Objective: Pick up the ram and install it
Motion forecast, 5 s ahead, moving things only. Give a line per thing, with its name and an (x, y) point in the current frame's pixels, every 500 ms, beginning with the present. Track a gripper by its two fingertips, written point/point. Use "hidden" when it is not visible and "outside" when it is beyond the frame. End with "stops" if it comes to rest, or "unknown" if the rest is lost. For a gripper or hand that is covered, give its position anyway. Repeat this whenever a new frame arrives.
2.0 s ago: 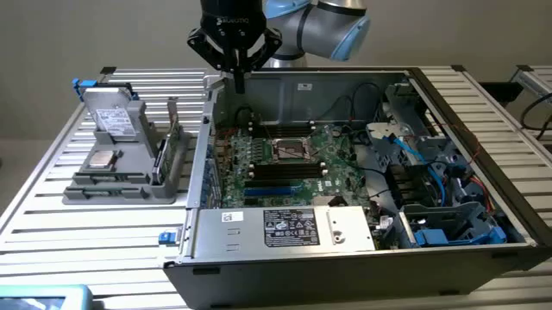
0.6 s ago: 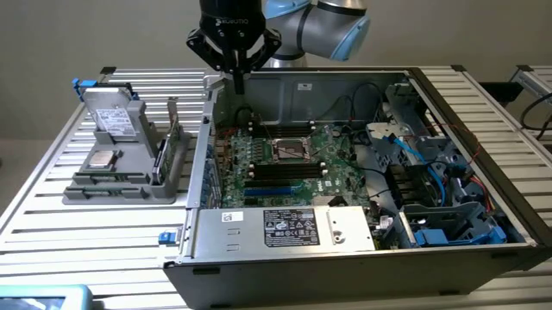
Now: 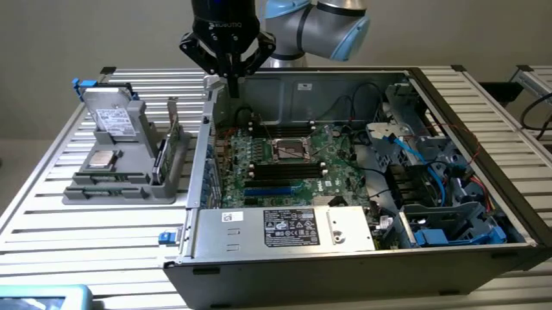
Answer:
gripper: (235, 95)/(235, 95) (226, 97)/(226, 97) (213, 99)/(213, 99) (198, 101)/(198, 101) (183, 103)/(182, 103) (168, 105)/(168, 105) (154, 108)/(154, 108) (140, 111)/(139, 111) (127, 113)/(126, 113) (115, 115)/(114, 115) (102, 118)/(102, 118)

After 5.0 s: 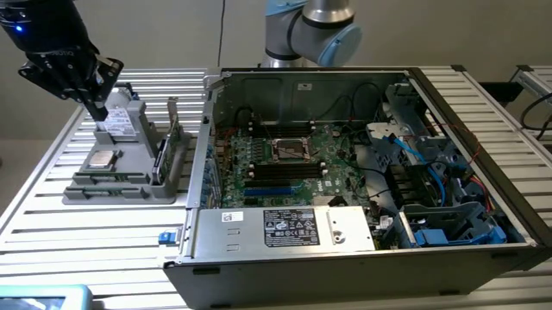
gripper: (102, 118)/(102, 118) (92, 120)/(92, 120) (88, 123)/(87, 123) (87, 127)/(87, 127) stops

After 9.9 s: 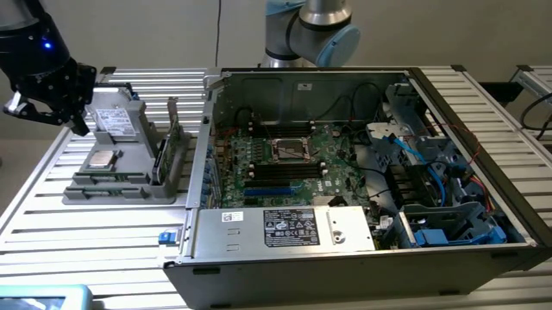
gripper: (82, 133)/(82, 133) (82, 133)/(82, 133) (82, 133)/(81, 133) (82, 133)/(81, 134) (82, 133)/(81, 134) (82, 133)/(81, 134) (85, 131)/(79, 138) (86, 133)/(80, 142) (88, 137)/(83, 146) (91, 141)/(85, 150) (93, 145)/(88, 154)

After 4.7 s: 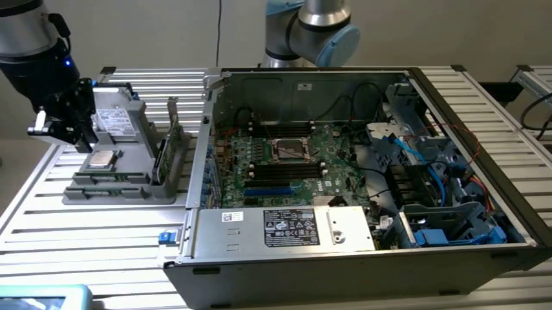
gripper: (91, 143)/(86, 152) (94, 147)/(89, 156) (95, 151)/(91, 160) (97, 157)/(92, 166) (98, 162)/(93, 171) (101, 164)/(94, 176) (103, 167)/(97, 180) (104, 171)/(98, 184) (106, 174)/(100, 187) (107, 176)/(101, 189) (110, 178)/(104, 190)

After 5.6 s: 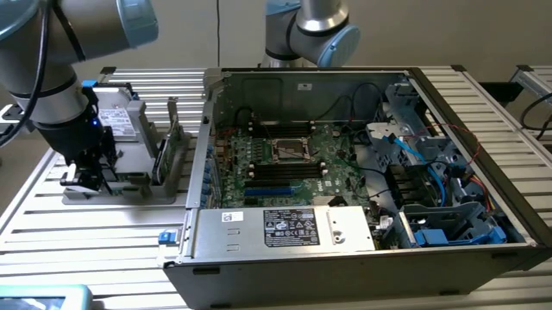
green RAM stick: (104, 191) (104, 191) (104, 191) (104, 191) (104, 191) (104, 191) (104, 191) (102, 189) (98, 184) (92, 176) (88, 170)
gripper: (112, 181)/(106, 194) (113, 183)/(108, 196) (115, 183)/(109, 195) (115, 184)/(109, 196) (114, 185)/(109, 197) (114, 185)/(109, 197) (114, 187)/(110, 196) (110, 187)/(109, 189) (106, 180)/(105, 182) (102, 174)/(101, 175) (97, 166)/(96, 167)

